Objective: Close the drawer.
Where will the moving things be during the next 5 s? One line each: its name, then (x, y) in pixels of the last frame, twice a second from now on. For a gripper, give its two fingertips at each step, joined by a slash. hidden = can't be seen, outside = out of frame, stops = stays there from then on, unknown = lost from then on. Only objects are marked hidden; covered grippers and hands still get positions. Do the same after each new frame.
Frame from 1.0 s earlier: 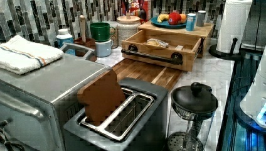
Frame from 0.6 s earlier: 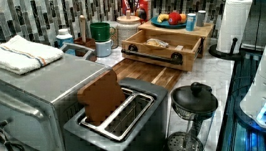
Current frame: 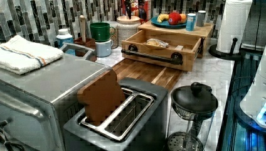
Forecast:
wooden drawer with black handle: (161, 50) (161, 50) (161, 50) (161, 50) (161, 50) (162, 49) (165, 45) (170, 41) (174, 38) stops
black robot gripper: (130, 19)/(141, 16) (129, 33)/(147, 30) (135, 50)/(141, 48) (141, 62)/(142, 61) (147, 72)/(149, 70) (155, 69)/(156, 67) (154, 63)/(155, 61) (159, 55)/(160, 54) (161, 51)/(162, 50) stops

